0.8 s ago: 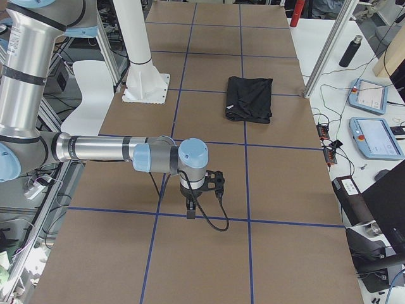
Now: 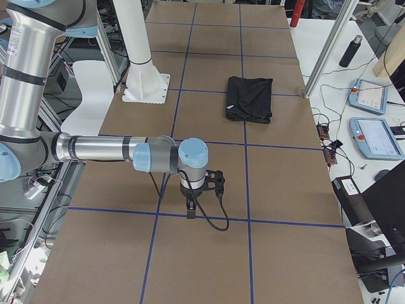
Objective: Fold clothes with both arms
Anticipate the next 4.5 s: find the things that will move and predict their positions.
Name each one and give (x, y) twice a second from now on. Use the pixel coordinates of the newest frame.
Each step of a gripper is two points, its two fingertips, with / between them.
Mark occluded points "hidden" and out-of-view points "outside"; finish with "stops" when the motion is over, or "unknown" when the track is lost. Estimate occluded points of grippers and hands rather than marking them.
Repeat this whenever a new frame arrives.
robot's right gripper: (191, 193)/(191, 215) (192, 192)/(191, 214) (192, 191)/(191, 213) (192, 190)/(192, 212) (192, 189)/(192, 211) (193, 185)/(193, 207) stops

